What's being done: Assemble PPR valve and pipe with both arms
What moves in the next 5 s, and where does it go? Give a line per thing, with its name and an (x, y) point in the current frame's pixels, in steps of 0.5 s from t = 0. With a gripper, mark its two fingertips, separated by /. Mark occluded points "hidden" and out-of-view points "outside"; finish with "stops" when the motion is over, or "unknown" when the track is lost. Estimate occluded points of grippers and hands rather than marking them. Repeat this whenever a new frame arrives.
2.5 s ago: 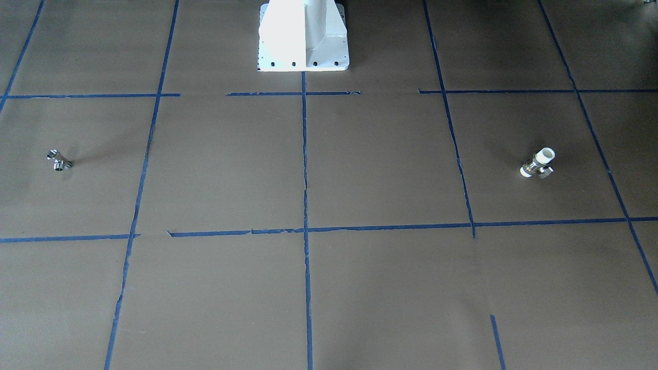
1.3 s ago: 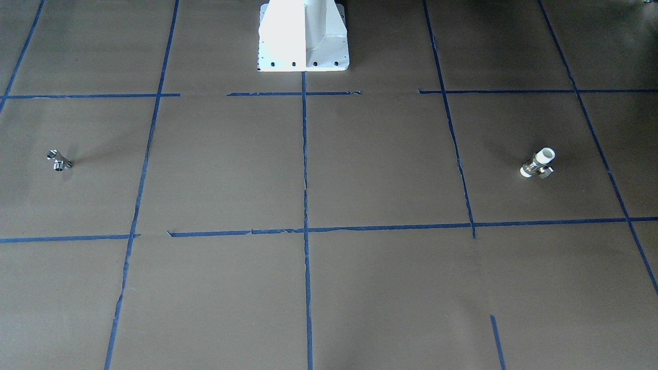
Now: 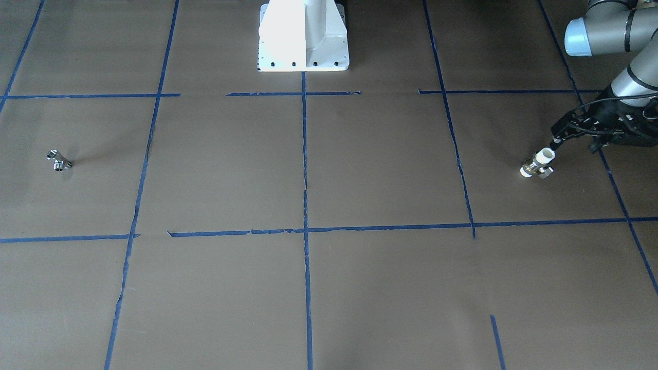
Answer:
white PPR valve: (538, 163) (538, 163) (538, 163) (538, 163) (537, 163) (536, 163) (532, 163) (459, 164) (386, 164) (333, 165) (313, 165)
robot's left gripper: (587, 152)/(552, 149) (567, 154)/(533, 152) (561, 155)/(527, 152) (559, 156)/(527, 154) (563, 158)/(530, 156) (554, 160)/(535, 159) (547, 160)/(533, 159) (510, 159)/(496, 160) (408, 152)/(394, 156) (329, 160)/(315, 165) (314, 159)/(300, 163)

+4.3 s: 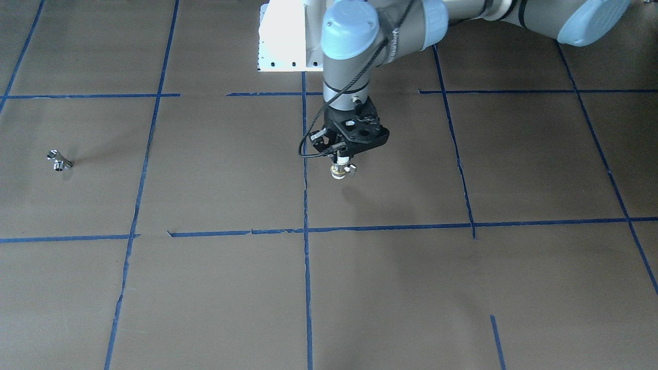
white PPR valve: (341, 164) (321, 165) (307, 166) stops
robot's left gripper: (349, 157)/(335, 162) (317, 160)/(303, 164) (313, 160)/(299, 164) (315, 160)/(297, 164) (343, 148)/(305, 152) (464, 136)/(422, 130) (630, 136)/(584, 124) outside outside outside outside
robot's right gripper: outside outside outside outside outside outside outside outside (37, 156)/outside (60, 152)/(20, 159) (72, 153)/(34, 160)

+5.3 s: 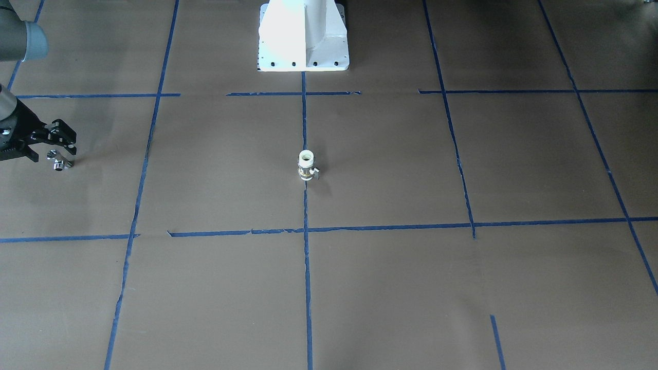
chrome pipe fitting: (60, 160) (63, 160) (93, 158) (173, 155) (252, 151) (283, 147) (304, 145) stops
robot's right gripper: (74, 153)/(38, 160) (66, 157)/(53, 160) (86, 156)/(73, 158) (158, 158)/(144, 158) (259, 148)/(246, 144) (308, 148)/(297, 142) stops

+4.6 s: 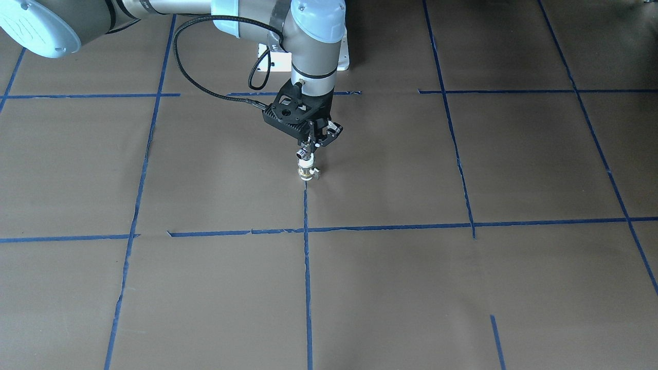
robot's right gripper: (313, 148)/(302, 143) (312, 148)/(301, 142) (310, 148)/(299, 143) (314, 157)/(302, 150) (326, 161)/(294, 146) (313, 164)/(275, 151) (193, 196)/(147, 192) (5, 190)/outside outside outside outside

